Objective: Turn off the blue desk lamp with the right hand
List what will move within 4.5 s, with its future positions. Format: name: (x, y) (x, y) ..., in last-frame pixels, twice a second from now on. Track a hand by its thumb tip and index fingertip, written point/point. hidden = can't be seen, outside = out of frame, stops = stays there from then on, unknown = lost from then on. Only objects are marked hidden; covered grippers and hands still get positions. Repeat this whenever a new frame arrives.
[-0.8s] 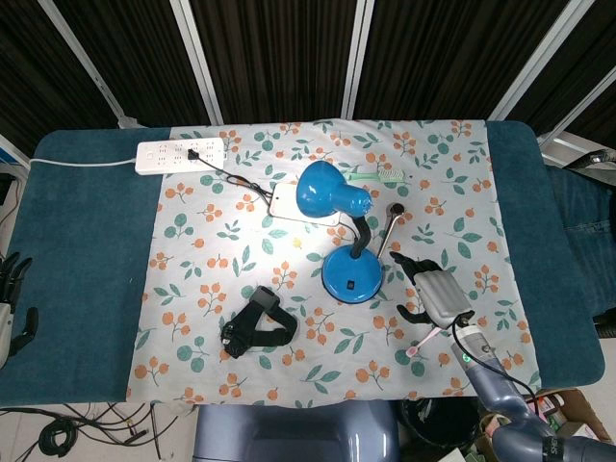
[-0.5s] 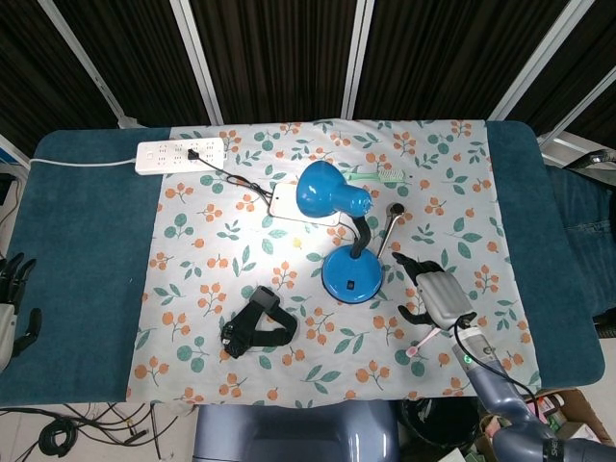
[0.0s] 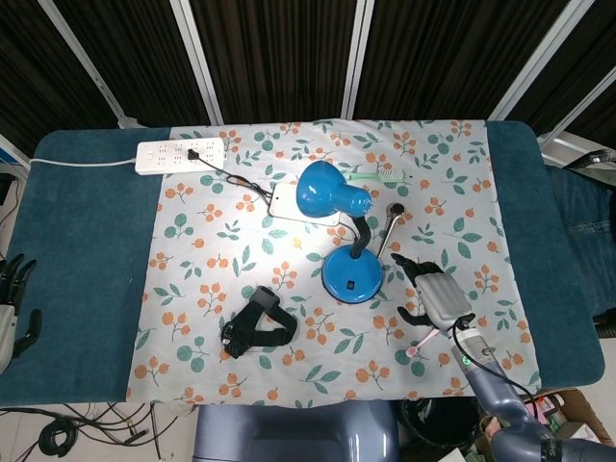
right robot hand: (398, 308)/(392, 254) (393, 310)/(385, 257) (383, 314)/(369, 271) (374, 316)/(356, 282) (369, 317)/(349, 285) (369, 318)/(350, 286) (368, 316)/(350, 283) (370, 309)/(353, 276) (391, 297)/(380, 256) (420, 291)/(414, 238)

